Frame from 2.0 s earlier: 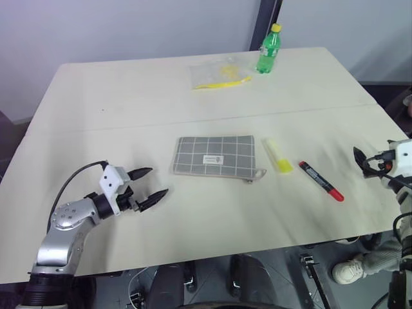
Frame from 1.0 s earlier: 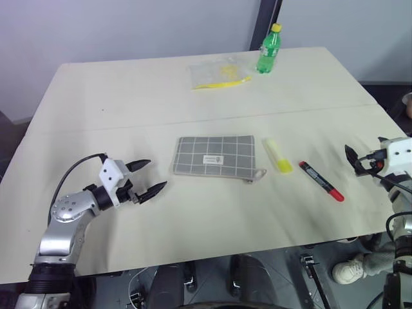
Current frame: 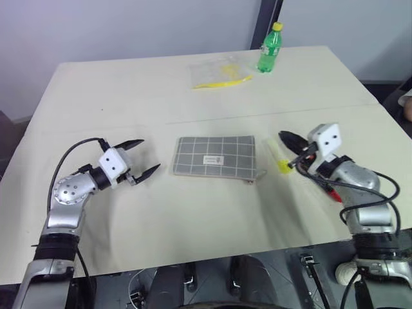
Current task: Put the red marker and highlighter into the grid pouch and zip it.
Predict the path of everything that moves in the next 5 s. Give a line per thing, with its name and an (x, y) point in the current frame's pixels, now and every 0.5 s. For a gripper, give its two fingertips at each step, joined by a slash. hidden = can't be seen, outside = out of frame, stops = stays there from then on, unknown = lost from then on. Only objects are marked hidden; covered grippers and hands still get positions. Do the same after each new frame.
gray grid zipper pouch: (215, 157) (215, 157) (219, 157) (219, 157) (215, 152) (211, 145) (214, 142) (219, 143) (225, 143) (226, 142) (209, 140)
left gripper: (144, 140)/(161, 164) (165, 147)/(173, 174) (184, 141)/(187, 169) (194, 151)/(192, 167) (189, 155)/(187, 161) (184, 152)/(183, 159) (188, 153)/(186, 160) (194, 157)/(192, 164) (200, 155)/(197, 163) (200, 151)/(198, 159) (185, 147)/(183, 155)
right gripper: (279, 133)/(281, 131) (237, 153)/(239, 151) (243, 160)/(245, 158) (242, 160)/(248, 153) (242, 162)/(259, 146) (243, 161)/(259, 149) (237, 154)/(240, 152) (217, 161)/(220, 159) (205, 172)/(209, 162) (204, 190)/(213, 160) (268, 160)/(295, 146)

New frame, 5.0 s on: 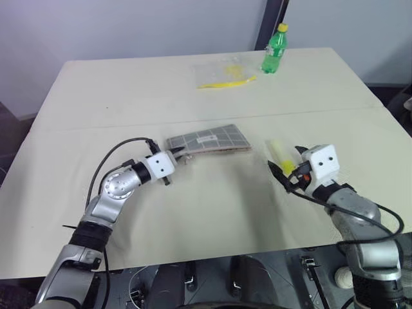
gray grid zipper pouch: (209, 140) (211, 141) (212, 141) (217, 145) (221, 146) (223, 149) (226, 152) (228, 155) (229, 157) stops
yellow highlighter: (281, 156) (277, 155) (269, 153) (260, 164) (255, 171) (255, 171) (246, 165) hidden hidden hidden hidden
red and black marker: hidden hidden hidden hidden hidden (326, 183) (326, 183) (326, 183) (326, 183) (326, 183) (290, 175)
left gripper: (185, 147)/(183, 155) (187, 149)/(186, 156) (189, 149)/(187, 157) (195, 150)/(194, 158) (198, 151)/(196, 159) (201, 153)/(199, 161) (205, 157)/(202, 164) stops
right gripper: (268, 160)/(295, 146) (273, 167)/(286, 162) (271, 167)/(283, 159) (264, 177)/(273, 167) (259, 183)/(269, 173) (259, 180)/(266, 170) (250, 178)/(258, 164) (253, 190)/(267, 167) (308, 188)/(335, 170) (324, 192)/(351, 184) (297, 192)/(304, 185)

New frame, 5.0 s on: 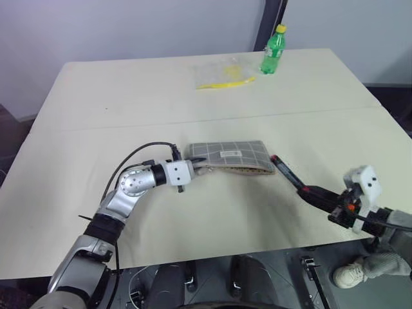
gray grid zipper pouch: (231, 156) (238, 156) (243, 158) (245, 154) (254, 161) (257, 160) (252, 159) (241, 153) (243, 152) (248, 153) (251, 155)
red and black marker: (290, 175) (273, 172) (248, 165) (241, 160) hidden hidden hidden hidden hidden hidden hidden
left gripper: (207, 159)/(203, 166) (212, 159)/(210, 166) (220, 158)/(217, 165) (222, 158)/(219, 165) (230, 156)/(227, 163) (233, 156)/(230, 163) (227, 156)/(224, 163) (217, 153)/(214, 160) (220, 149)/(218, 156) (225, 148)/(223, 155) (227, 151)/(225, 157)
right gripper: (297, 192)/(304, 185) (282, 186)/(288, 179) (253, 173)/(258, 167) (245, 174)/(261, 158) (233, 209)/(245, 192) (223, 176)/(236, 168) (244, 177)/(251, 172) (274, 181)/(278, 178) (242, 175)/(254, 169) (219, 167)/(236, 160) (219, 164)/(221, 162)

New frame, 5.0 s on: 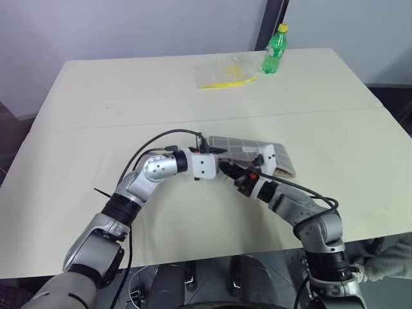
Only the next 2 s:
gray grid zipper pouch: (251, 155) (247, 156) (247, 160) (247, 161) (243, 164)
left gripper: (227, 151)/(225, 157) (220, 151)/(218, 158) (214, 144)/(214, 163) (199, 139)/(208, 169) (153, 138)/(171, 161)
right gripper: (219, 164)/(221, 162) (277, 180)/(280, 178) (285, 184)/(297, 177) (296, 185)/(315, 169) (312, 187)/(332, 167)

